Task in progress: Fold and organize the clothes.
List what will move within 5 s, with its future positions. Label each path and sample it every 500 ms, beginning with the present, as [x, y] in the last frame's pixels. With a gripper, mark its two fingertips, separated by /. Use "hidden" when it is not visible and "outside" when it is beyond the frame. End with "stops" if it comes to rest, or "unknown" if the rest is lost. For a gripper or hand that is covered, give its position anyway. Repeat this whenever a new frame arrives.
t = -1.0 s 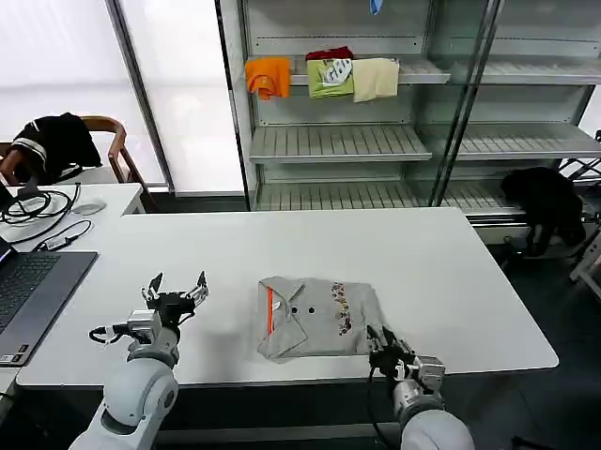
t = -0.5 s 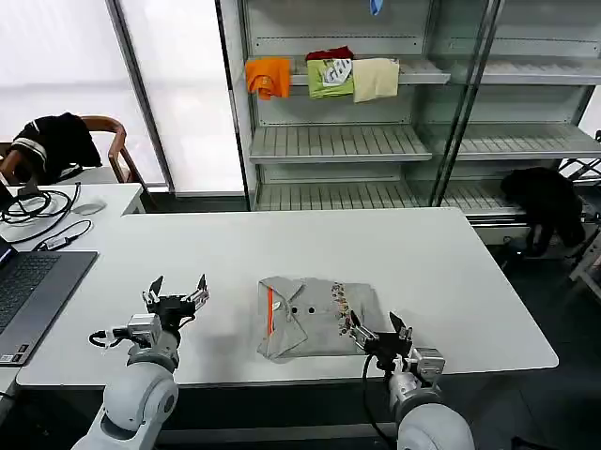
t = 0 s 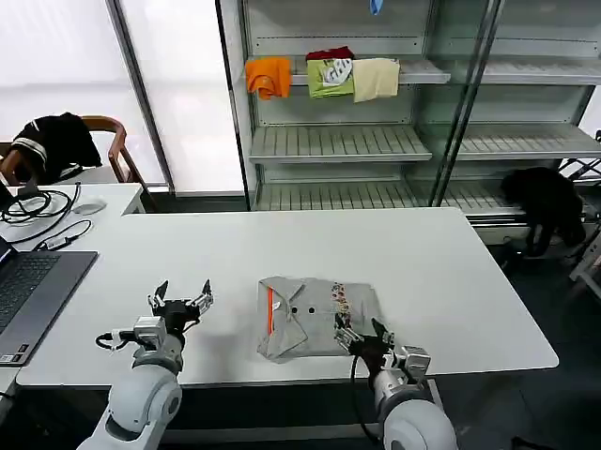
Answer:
robot's left gripper: [173, 281]/[207, 280] [173, 282]/[207, 281] [171, 284]/[206, 282] [169, 290]/[204, 288] [172, 294]/[206, 293] [171, 296]/[206, 295] [168, 297]/[203, 296] [170, 301]/[205, 299] [169, 303]/[204, 301] [162, 294]/[198, 292] [149, 286]/[186, 281]
robot's right gripper: [337, 312]/[369, 315] [338, 319]/[369, 323] [342, 307]/[374, 312] [335, 278]/[365, 285] [330, 284]/[359, 291] [321, 276]/[352, 279] [289, 272]/[321, 266] [287, 287]/[317, 280] [290, 294]/[320, 288] [303, 275]/[334, 269] [376, 271]/[411, 267]

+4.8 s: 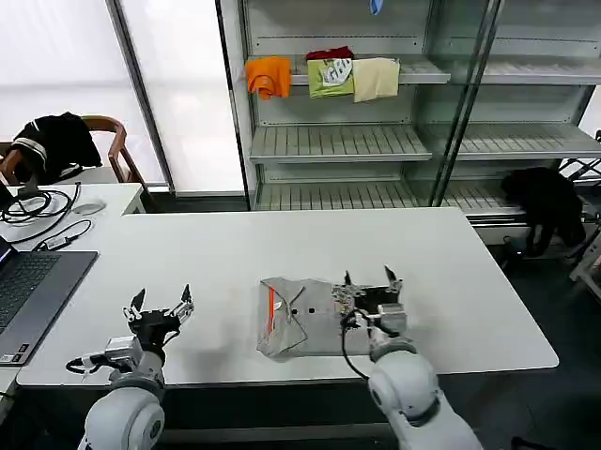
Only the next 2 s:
robot's right gripper: [343, 267]/[376, 263] [407, 274]/[443, 271] [418, 273]/[456, 270] [422, 272]/[459, 269] [423, 270]/[461, 268]

